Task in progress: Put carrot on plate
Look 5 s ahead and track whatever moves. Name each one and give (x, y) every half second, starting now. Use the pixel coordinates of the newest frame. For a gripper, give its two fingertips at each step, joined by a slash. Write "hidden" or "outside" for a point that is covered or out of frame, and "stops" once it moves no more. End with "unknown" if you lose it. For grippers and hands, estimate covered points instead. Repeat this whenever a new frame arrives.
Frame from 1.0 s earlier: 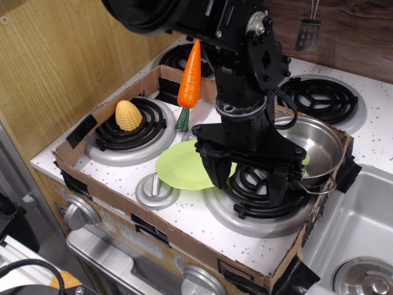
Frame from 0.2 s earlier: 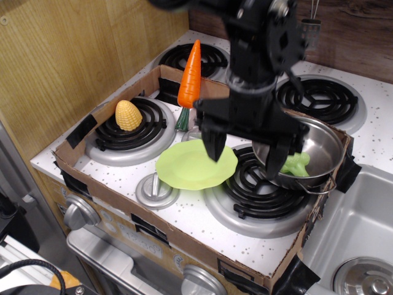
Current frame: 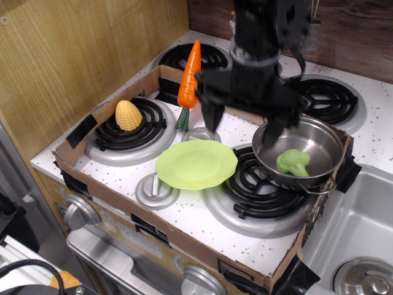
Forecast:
orange toy carrot: (190, 87) (190, 87) (190, 87) (189, 88) (185, 91) (188, 81) (196, 90) (193, 128) (197, 141) (203, 151) (208, 161)
black robot gripper: (212, 130)/(267, 147) (186, 94)/(232, 111) (177, 81)/(217, 99) (176, 82)/(211, 98) (173, 91)/(198, 101) (175, 85)/(201, 95) (179, 99)/(211, 107) (176, 139)/(208, 146) (181, 155)/(214, 158) (185, 163)/(222, 165) (188, 170)/(230, 172)

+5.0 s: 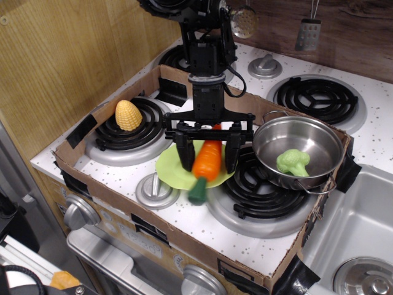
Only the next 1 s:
orange toy carrot: (208, 161) (204, 148) (198, 136)
black robot gripper: (188, 170)/(230, 172) (185, 150)/(236, 155) (195, 108)/(249, 122)

